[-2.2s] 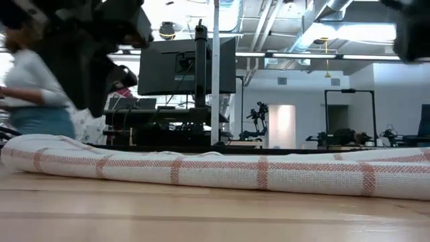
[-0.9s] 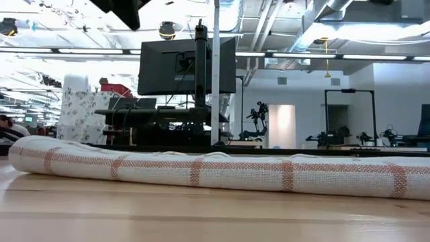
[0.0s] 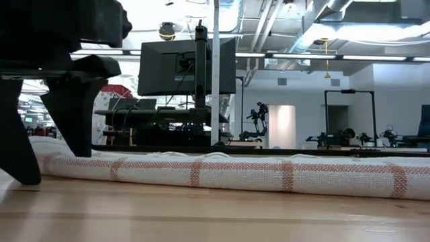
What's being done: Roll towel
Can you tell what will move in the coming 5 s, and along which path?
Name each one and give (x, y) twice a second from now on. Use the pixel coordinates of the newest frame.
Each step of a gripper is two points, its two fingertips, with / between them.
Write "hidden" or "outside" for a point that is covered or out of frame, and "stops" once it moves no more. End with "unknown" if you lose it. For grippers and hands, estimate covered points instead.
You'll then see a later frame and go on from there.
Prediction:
white towel with red checks: (235, 172) (235, 172) (239, 171) (232, 164) (225, 156) (236, 143) (239, 143) (230, 164) (226, 169) (225, 169) (233, 176)
robot's left gripper: (90, 162)/(50, 184) (97, 162)/(65, 183) (108, 163)/(81, 184) (73, 181)/(73, 182) outside outside (53, 123)/(53, 123) (85, 157)/(85, 157) (101, 132)/(88, 129) (102, 101)/(74, 88) (43, 169)/(16, 166)

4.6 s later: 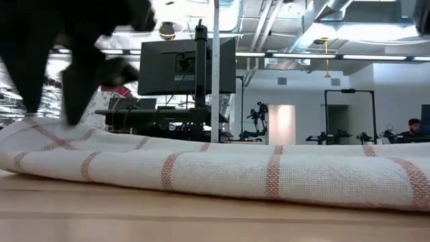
white towel with red checks: (225, 169) (235, 177) (239, 177) (239, 177) (239, 177) (239, 177) (239, 176) (239, 179) (253, 142) (270, 129) (291, 128)
robot's left gripper: (70, 126)/(38, 117) (47, 147)/(21, 141) (167, 2)/outside (103, 32)/(43, 2) (98, 150)/(50, 181) (93, 167)/(46, 201) (102, 165)/(66, 195) (44, 173)/(43, 173) (68, 108)/(68, 108) (153, 110)/(153, 110) (170, 132)/(170, 132)

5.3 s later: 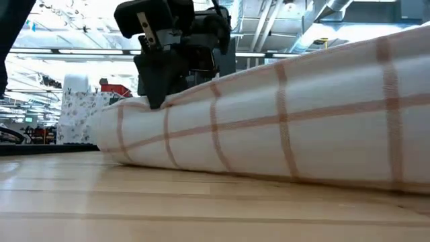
white towel with red checks: (292, 121) (275, 113) (275, 136) (279, 143) (283, 149) (286, 155) (285, 156) (277, 158) (269, 156) (273, 155) (277, 154)
robot's left gripper: (154, 111)/(154, 111) (102, 98)/(102, 98) (140, 119)/(140, 119) (128, 141)/(128, 141) (142, 143)/(135, 136) (166, 127)/(160, 120) (156, 96)/(147, 84) (126, 159)/(122, 152) (125, 161)/(125, 156) (149, 133)/(151, 129) (156, 136)/(154, 132)
robot's right gripper: outside outside outside outside outside outside outside outside outside outside (370, 152)/(369, 154)

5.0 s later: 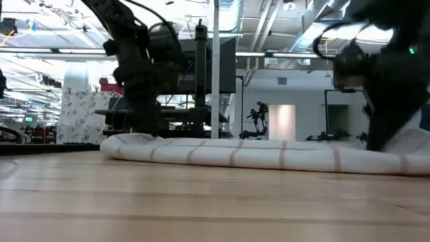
white towel with red checks: (277, 154) (270, 155) (260, 152) (250, 150) stops
robot's left gripper: (156, 136)/(154, 132) (132, 149)/(133, 147) (116, 149)/(116, 149) (142, 90)/(142, 86) (158, 38)/(158, 37) (150, 34)/(150, 32) (150, 27)/(150, 25) (161, 9)/(160, 7) (134, 68)/(133, 66) (111, 45)/(109, 43) (116, 63)/(115, 62)
robot's right gripper: (370, 152)/(369, 154) (370, 167)/(367, 164) (343, 161)/(342, 158) (306, 86)/(306, 89) (314, 16)/(313, 20) (327, 50)/(325, 53) (340, 68)/(338, 70) (344, 62)/(342, 65) stops

